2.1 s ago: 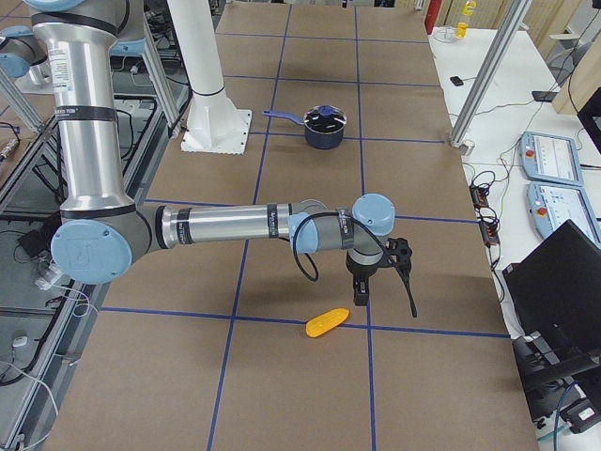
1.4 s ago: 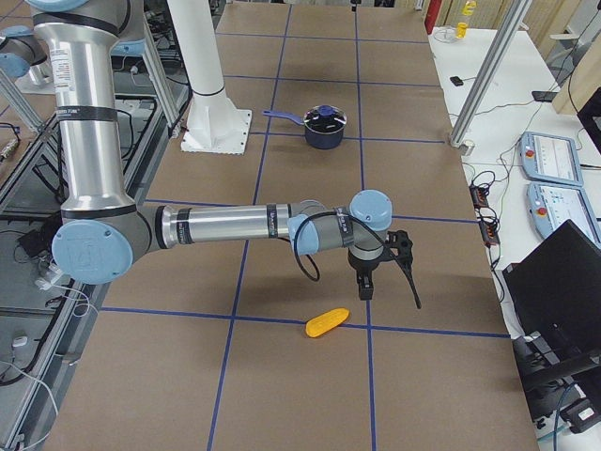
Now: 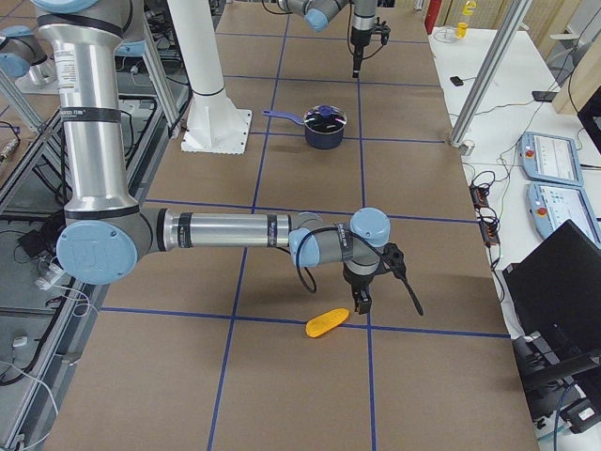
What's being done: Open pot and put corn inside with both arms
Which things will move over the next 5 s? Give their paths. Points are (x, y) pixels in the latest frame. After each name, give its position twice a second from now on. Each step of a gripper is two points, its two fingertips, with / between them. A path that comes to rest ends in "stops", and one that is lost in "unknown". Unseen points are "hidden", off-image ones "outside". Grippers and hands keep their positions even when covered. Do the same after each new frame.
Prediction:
glass lid with blue knob: (325, 117) (325, 117) (325, 117) (325, 117) (325, 117) (325, 117) (325, 117) (325, 117) (327, 115) (333, 106) (342, 85)
robot's left gripper: (355, 67)/(354, 79) (339, 83)/(335, 96) (328, 92)/(324, 105) (324, 97)/(318, 110) (327, 103)/(321, 116) (327, 104)/(321, 117) (329, 108)/(322, 120) (329, 109)/(323, 120) (329, 110)/(325, 118) (336, 100)/(332, 107) (347, 75)/(342, 82)
robot's right gripper: (348, 280)/(358, 309) (336, 299)/(348, 328) (330, 303)/(343, 332) (329, 302)/(342, 330) (329, 300)/(342, 327) (327, 299)/(341, 325) (324, 300)/(338, 327) (322, 304)/(336, 330) (321, 305)/(335, 331) (316, 309)/(330, 335) (316, 311)/(328, 335)

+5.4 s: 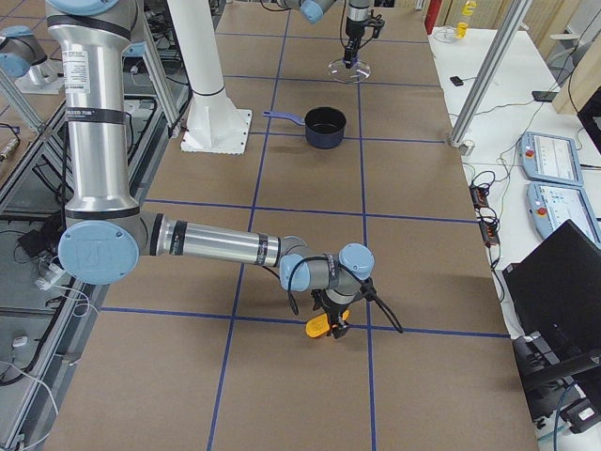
yellow corn cob: (328, 322) (330, 321) (333, 320) (335, 319) (342, 277) (348, 235) (355, 192) (341, 153) (327, 114) stops
glass lid with blue knob: (348, 70) (351, 64) (353, 58) (355, 52) (352, 50) (348, 49) (345, 47) hidden hidden hidden hidden
robot's left gripper: (352, 63)/(347, 70) (356, 54)/(352, 61) (361, 48)/(356, 54) (358, 45)/(354, 51) (355, 40)/(349, 46) (352, 37)/(346, 43) (348, 41)/(342, 46) (348, 47)/(342, 52) (347, 49)/(342, 54) (344, 52)/(340, 57) (343, 54)/(339, 59)
robot's right gripper: (316, 310)/(329, 334) (314, 311)/(327, 333) (317, 315)/(327, 331) (327, 314)/(334, 325) (335, 300)/(342, 310) (348, 255)/(356, 265) (349, 190)/(355, 199) (336, 135)/(338, 143) (322, 111)/(323, 119) stops

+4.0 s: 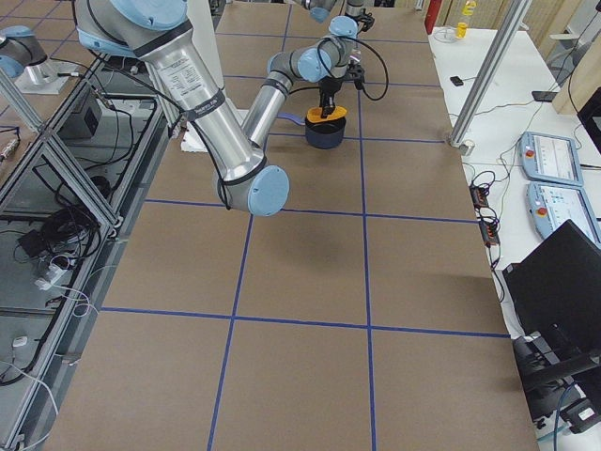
yellow corn cob: (327, 114) (327, 114) (327, 114) (327, 115) (326, 119) (325, 124) stops
robot's left gripper: (347, 49)/(342, 54) (344, 52)/(340, 57) (343, 54)/(339, 59) (344, 54)/(339, 59) (345, 52)/(339, 59) (348, 51)/(341, 57) (355, 40)/(349, 46) (361, 22)/(354, 29) (356, 13)/(349, 19) (351, 9)/(345, 16) (350, 4)/(345, 11)
robot's right gripper: (322, 111)/(323, 119) (320, 107)/(322, 115) (320, 109)/(322, 116) (321, 112)/(323, 119) (319, 113)/(320, 120) (318, 112)/(320, 121) (326, 96)/(331, 114) (347, 113)/(351, 131) (362, 137)/(367, 153) (370, 165)/(377, 185) (359, 196)/(363, 221)

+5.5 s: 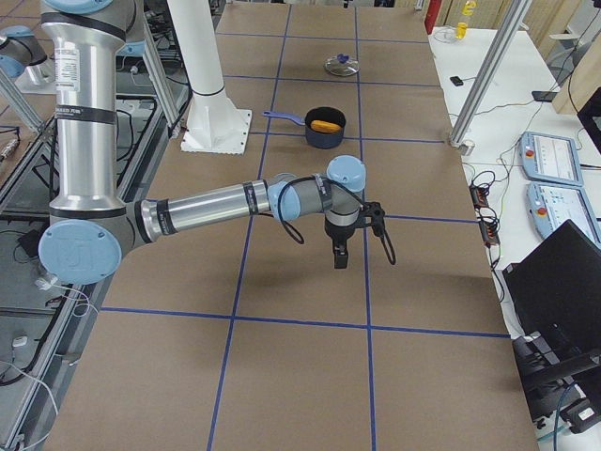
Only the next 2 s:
robot's right gripper: (335, 240)/(338, 267) (313, 273)/(316, 302) (307, 287)/(309, 317) (317, 295)/(323, 325) (317, 316)/(321, 348)

